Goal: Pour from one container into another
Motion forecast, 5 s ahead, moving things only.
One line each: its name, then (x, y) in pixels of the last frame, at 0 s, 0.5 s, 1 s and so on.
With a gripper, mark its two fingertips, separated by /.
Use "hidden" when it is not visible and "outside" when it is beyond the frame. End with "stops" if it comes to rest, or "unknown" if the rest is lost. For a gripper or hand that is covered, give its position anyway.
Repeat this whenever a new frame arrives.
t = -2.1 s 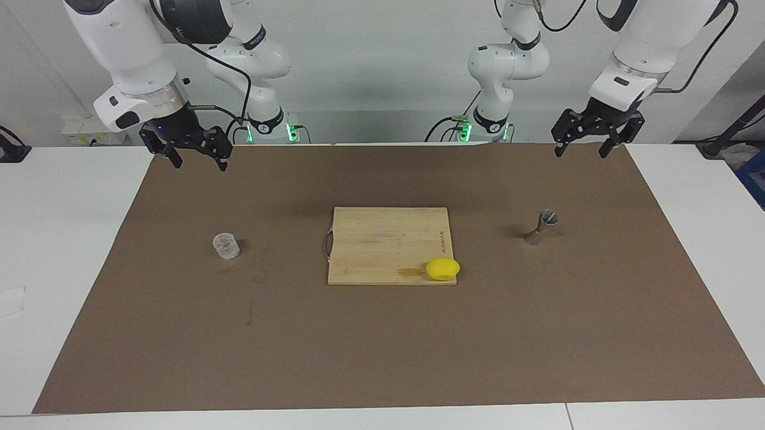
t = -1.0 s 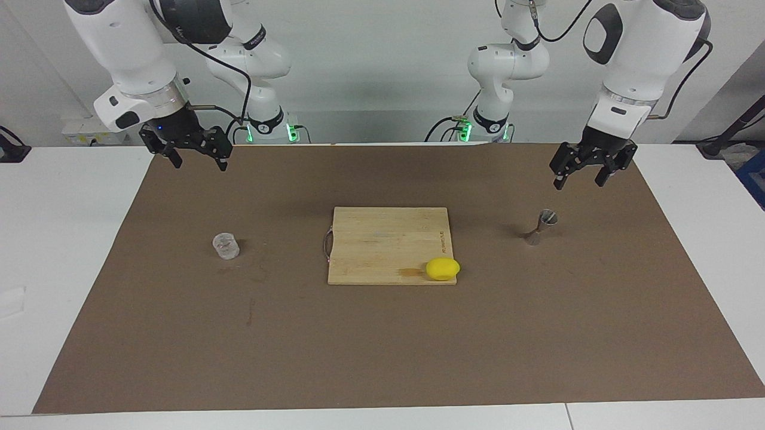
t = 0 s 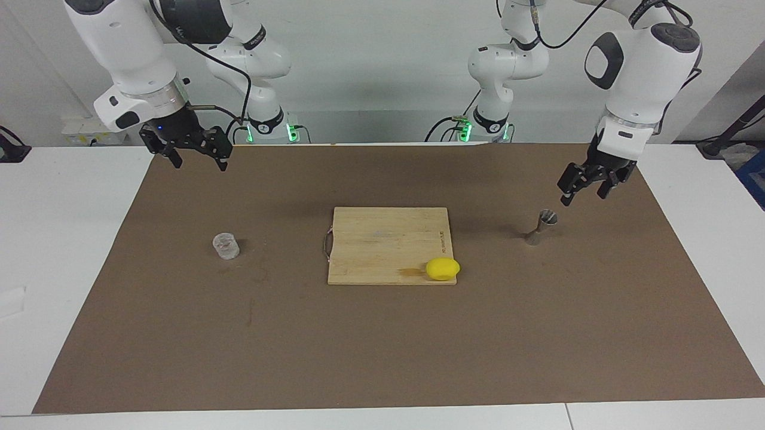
robot's left gripper: (559, 193)/(592, 187) (554, 181)/(587, 175) (577, 183)/(604, 191) (578, 192)/(601, 215) (570, 198)/(588, 228) (546, 198)/(563, 227) (550, 198)/(568, 225) (545, 204)/(565, 230) (539, 206)/(558, 232) (540, 214)/(550, 228) (539, 215)/(549, 230)

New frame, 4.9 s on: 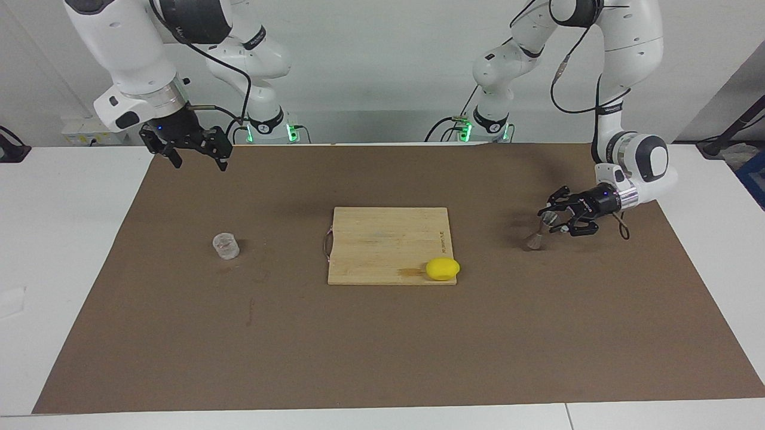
metal jigger: (541, 231) (488, 223) (425, 226) (388, 232) stops
robot's left gripper: (541, 215)/(552, 230) (487, 204)/(494, 221) (422, 210)/(428, 228) (379, 218)/(386, 234) (381, 223)/(389, 238) (381, 218)/(394, 243) (404, 224)/(420, 252) (442, 216)/(454, 242) (498, 203)/(505, 231) (547, 186)/(551, 217) (569, 175)/(581, 209)
robot's right gripper: (181, 165)/(223, 167) (181, 165)/(223, 167) (181, 165)/(223, 167) (181, 165)/(223, 167) (181, 165)/(223, 167) (178, 165)/(220, 168) (177, 163)/(214, 174) (189, 174)/(205, 198) (182, 206)/(185, 235) (188, 227)/(186, 257) (208, 240)/(205, 269)

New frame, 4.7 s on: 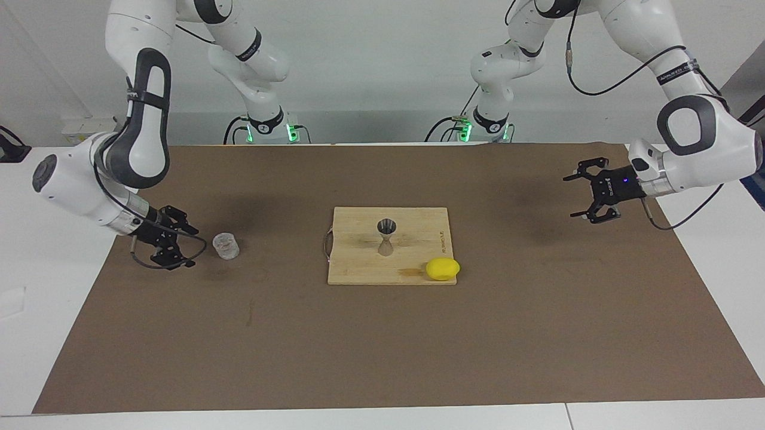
small clear glass: (226, 246) (226, 246) (226, 246) (226, 246) (226, 246) (234, 243) (265, 239) (307, 235) (346, 229) (367, 227) (370, 228)
robot's left gripper: (565, 181)/(572, 214) (561, 167)/(579, 201) (557, 152)/(589, 178) (542, 138)/(580, 157) (554, 139)/(593, 155) (559, 143)/(599, 157) (569, 152)/(610, 155) (570, 152)/(611, 155) (569, 139)/(610, 142) stops
robot's right gripper: (195, 234)/(192, 263) (215, 240)/(213, 268) (223, 237)/(221, 265) (226, 237)/(225, 263) (230, 241)/(228, 260) (232, 243)/(230, 257) (271, 233)/(270, 249) (319, 231)/(318, 247) (344, 228)/(343, 245) (361, 227)/(363, 243) (359, 227)/(364, 241)

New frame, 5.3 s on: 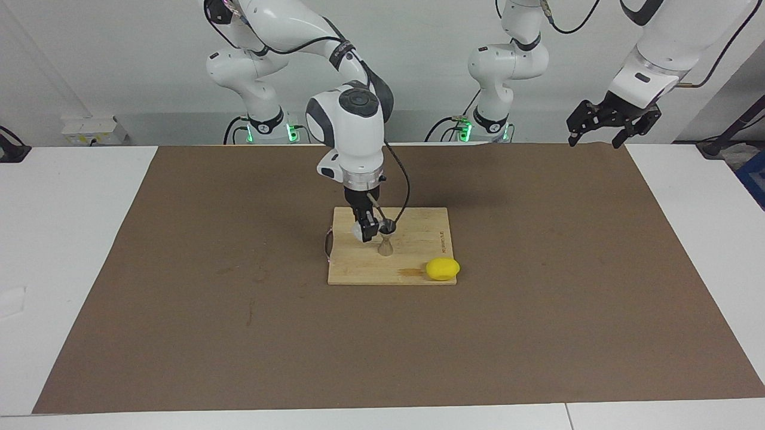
small clear glass: (368, 229) (368, 228) (369, 227) (369, 227) (366, 228) (341, 233) (292, 243) (253, 244) (226, 247) stops
robot's left gripper: (574, 142)/(614, 144) (576, 143)/(616, 144) (575, 143)/(616, 144) (575, 143)/(616, 144) (576, 143)/(616, 144) (576, 143)/(616, 144) (576, 143)/(616, 144) (572, 144)/(612, 145) (567, 147)/(606, 147) stops
robot's right gripper: (361, 226)/(367, 239) (361, 226)/(368, 239) (362, 225)/(369, 238) (362, 224)/(369, 238) (362, 223)/(369, 237) (344, 230)/(346, 246) (296, 241)/(296, 257) (249, 240)/(247, 256) (232, 243)/(231, 258) (229, 247)/(226, 264) (206, 235)/(201, 263)

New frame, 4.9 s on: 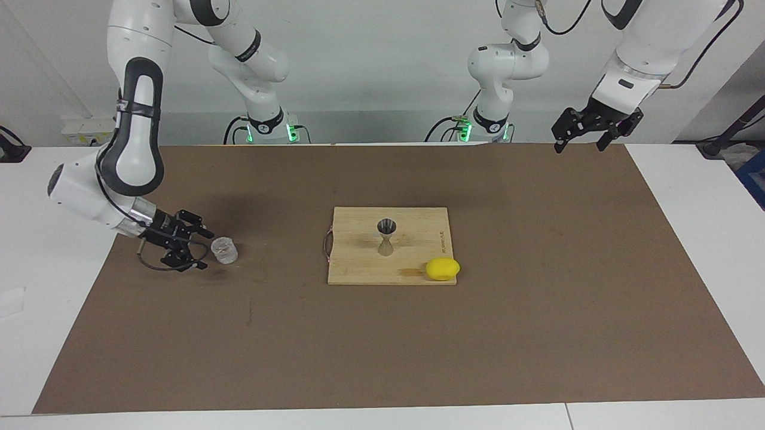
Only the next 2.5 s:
robot's left gripper: (560, 149)/(599, 147) (570, 149)/(608, 146) (585, 150)/(623, 147) stops
robot's right gripper: (215, 239)/(209, 267) (199, 219)/(209, 241) (212, 204)/(244, 213) (197, 182)/(236, 189) (192, 167)/(235, 173) (200, 168)/(243, 171)

